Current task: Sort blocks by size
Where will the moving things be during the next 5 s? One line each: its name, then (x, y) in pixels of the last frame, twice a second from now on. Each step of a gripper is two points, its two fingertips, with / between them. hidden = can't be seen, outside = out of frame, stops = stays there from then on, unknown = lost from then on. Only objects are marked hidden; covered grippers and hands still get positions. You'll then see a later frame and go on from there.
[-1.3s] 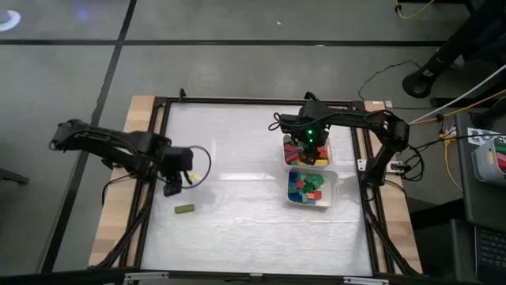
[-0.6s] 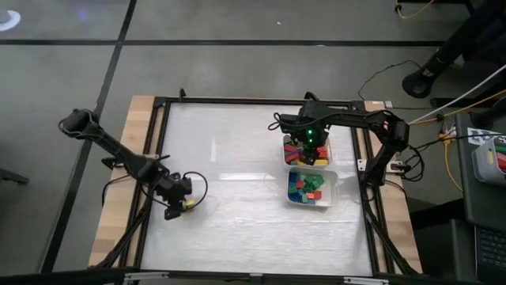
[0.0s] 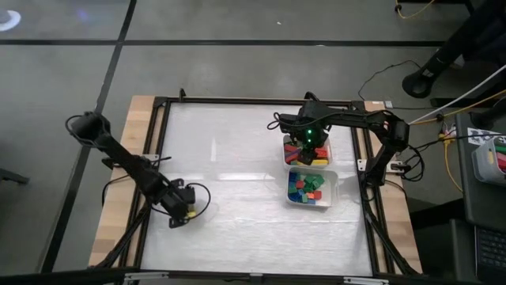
olive green rectangular block: hidden hidden (216, 188) (241, 141) (240, 118) (248, 117) (250, 116) (249, 116) hidden hidden hidden
robot's left gripper: (188, 204)/(188, 214) (188, 204)/(189, 208) (218, 194)/(220, 197) (243, 139)/(244, 140) (237, 113)/(240, 114) (248, 112)/(250, 113) (249, 114)/(252, 115) (249, 115)/(252, 116) (250, 115)/(255, 119) (225, 108)/(232, 116) (190, 116)/(197, 125)
robot's right gripper: (313, 158)/(319, 148) (312, 162)/(318, 153) (304, 159)/(306, 148) (271, 146)/(270, 133) (250, 130)/(255, 119) (246, 122)/(253, 111) (247, 123)/(252, 114) (249, 121)/(251, 118) (255, 124)/(256, 122) (292, 140)/(293, 137) (310, 153)/(311, 149)

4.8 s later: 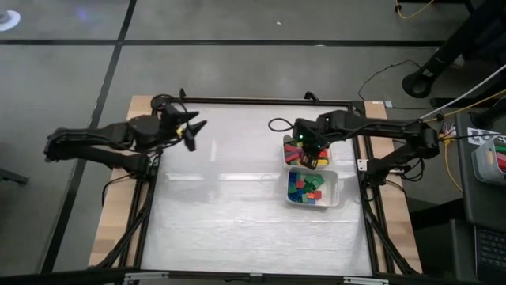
robot's left gripper: (200, 112)/(207, 120) (180, 119)/(186, 128) (199, 143)/(201, 152) (202, 148)/(202, 156) stops
robot's right gripper: (307, 150)/(308, 146) (311, 155)/(312, 151) (314, 154)/(316, 146) (311, 143)/(312, 135) (313, 150)/(314, 143) (326, 150)/(326, 144) (320, 156)/(321, 150) stops

